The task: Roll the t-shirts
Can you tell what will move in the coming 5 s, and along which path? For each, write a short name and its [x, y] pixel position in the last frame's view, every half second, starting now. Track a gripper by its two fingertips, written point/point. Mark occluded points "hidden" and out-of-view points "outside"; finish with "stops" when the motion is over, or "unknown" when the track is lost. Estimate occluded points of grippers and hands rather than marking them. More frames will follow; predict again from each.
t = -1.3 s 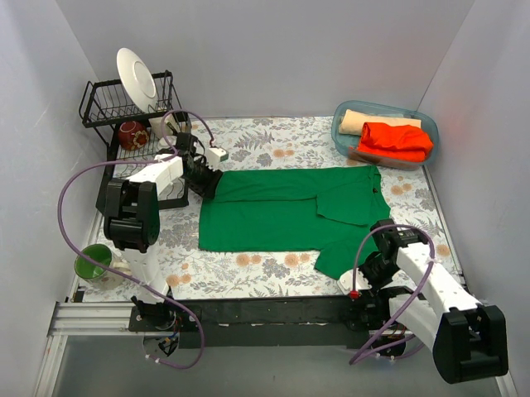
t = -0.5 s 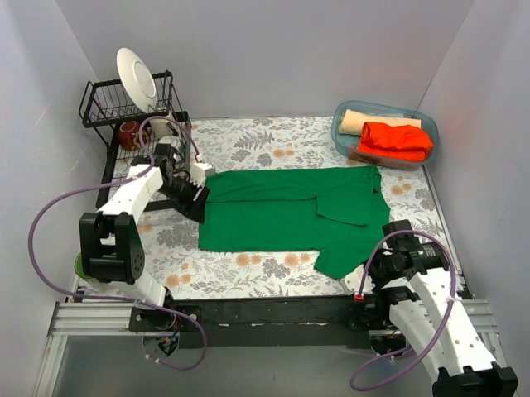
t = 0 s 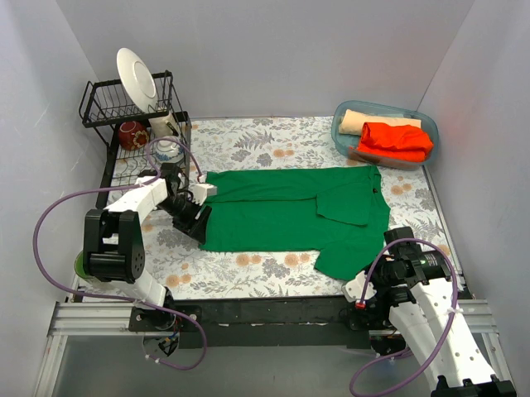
green t-shirt: [298, 215] [298, 214] [298, 213] [297, 212] [297, 206] [296, 201] [296, 197] stops
robot's left gripper: [196, 238]/[205, 243] [198, 243]/[207, 248] [202, 251]/[203, 251] [203, 239]/[204, 239] [204, 219]/[205, 219] [199, 209]/[200, 210] [201, 198]/[203, 198] [201, 193]/[203, 194] [199, 163]/[205, 166] [208, 199]/[213, 201] [208, 208]/[212, 210]
robot's right gripper: [363, 275]/[363, 275] [363, 274]/[363, 274] [364, 274]/[364, 274] [370, 238]/[370, 238] [377, 200]/[377, 200] [381, 183]/[381, 183] [377, 177]/[377, 177] [373, 175]/[373, 175] [377, 166]/[386, 157] [386, 210]/[396, 202] [382, 223]/[391, 215]

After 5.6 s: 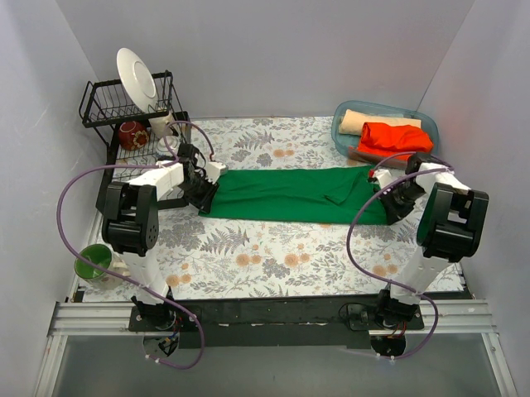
green t-shirt: [296, 195] [297, 200] [299, 205] [300, 207] [300, 206] [300, 205] [300, 205] [300, 205] [299, 210] [297, 223] [274, 217]
robot's left gripper: [205, 210]/[208, 212] [198, 232]/[201, 234] [199, 215]/[204, 219] [210, 213]/[212, 214] [211, 212]/[212, 213] [209, 212]/[213, 213] [207, 202]/[211, 211] [204, 219]/[206, 226] [205, 226]/[205, 228] [208, 269]/[208, 271] [213, 285]/[213, 287]
robot's right gripper: [389, 223]/[390, 223] [390, 242]/[390, 241] [398, 208]/[406, 198] [358, 216]/[360, 210] [345, 213]/[347, 208] [338, 161]/[344, 154] [343, 187]/[352, 178] [348, 189]/[357, 178] [349, 186]/[358, 176] [347, 201]/[352, 191] [327, 191]/[328, 183]

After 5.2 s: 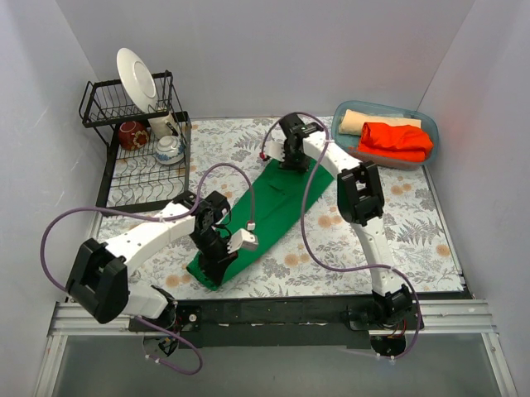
green t-shirt: [265, 215] [259, 215] [253, 215] [264, 211] [274, 206] stops
robot's left gripper: [220, 284]/[220, 285] [254, 257]/[255, 263] [246, 273]/[246, 277] [281, 274]/[282, 278] [291, 250]/[294, 259] [248, 199]/[264, 211] [230, 258]/[246, 250] [236, 267]/[246, 261] [242, 279]/[250, 273] [242, 280]/[245, 278] [244, 279]/[245, 278]
robot's right gripper: [302, 173]/[302, 164] [297, 158]/[301, 145] [301, 163]/[306, 151] [292, 148]/[296, 136] [295, 139]/[303, 123] [309, 132]/[330, 113] [309, 247]/[325, 240] [304, 267]/[318, 268] [303, 267]/[315, 270] [300, 275]/[310, 280] [297, 280]/[307, 286]

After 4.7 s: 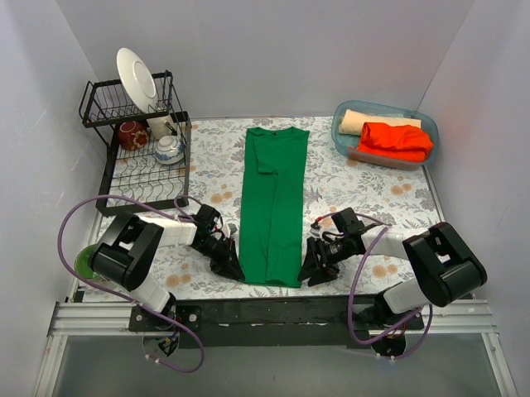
green t-shirt: [274, 206] [274, 206] [274, 206] [274, 203] [274, 199] [273, 196] stops
robot's left gripper: [244, 279]/[245, 278] [244, 279]/[246, 278] [245, 279]/[246, 278] [247, 274]/[248, 273] [246, 266]/[247, 265] [244, 258]/[246, 257] [243, 248]/[244, 247] [240, 242]/[246, 238] [239, 223]/[247, 222] [246, 247]/[249, 247] [247, 225]/[253, 226]
robot's right gripper: [298, 279]/[308, 284] [296, 282]/[303, 286] [298, 281]/[298, 281] [306, 275]/[306, 275] [300, 260]/[300, 260] [296, 253]/[296, 253] [294, 247]/[294, 247] [292, 236]/[294, 237] [297, 218]/[303, 215] [285, 237]/[286, 236] [283, 225]/[286, 223]

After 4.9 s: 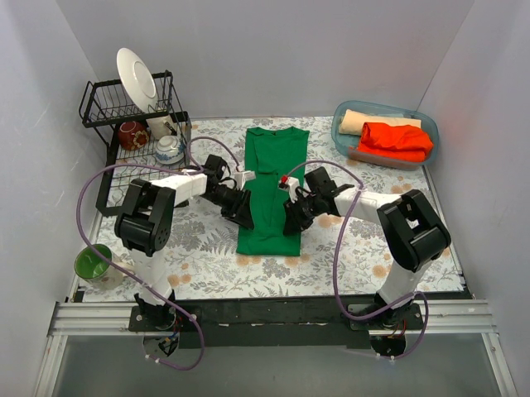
robot's left gripper: [249, 227]/[254, 227] [243, 224]/[248, 247] [250, 242]/[248, 265] [249, 250]/[247, 263] [254, 250]/[253, 251] [257, 249]/[257, 250] [256, 246]/[257, 247] [247, 243]/[249, 257] [253, 245]/[254, 266] [256, 248]/[256, 266] [255, 247]/[255, 250]
robot's right gripper: [284, 232]/[285, 231] [293, 220]/[299, 212] [303, 233]/[310, 222] [305, 241]/[311, 231] [294, 255]/[296, 237] [288, 263]/[290, 241] [284, 261]/[287, 240] [286, 248]/[286, 248] [289, 249]/[289, 249] stops

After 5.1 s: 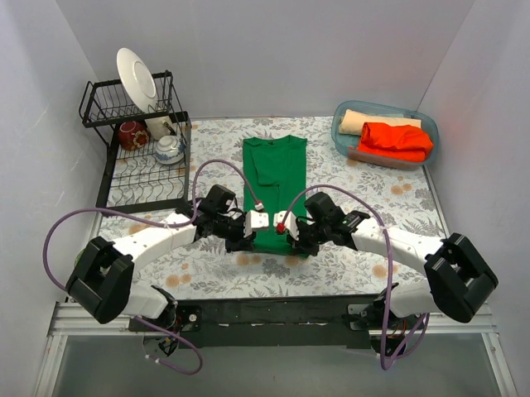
robot's left gripper: [254, 247]/[254, 250] [254, 257]/[254, 259] [252, 246]/[252, 247] [250, 240]/[250, 242] [250, 225]/[250, 243] [262, 242]/[261, 262] [261, 248]/[260, 255] [263, 251]/[263, 253] [263, 244]/[263, 245] [261, 241]/[262, 242] [253, 239]/[256, 247]
robot's right gripper: [292, 251]/[292, 251] [297, 258]/[297, 258] [294, 247]/[294, 247] [297, 250]/[297, 250] [296, 244]/[296, 244] [290, 245]/[290, 245] [290, 245]/[290, 245] [311, 224]/[311, 216] [299, 253]/[297, 235] [291, 254]/[290, 237] [288, 238]/[288, 238]

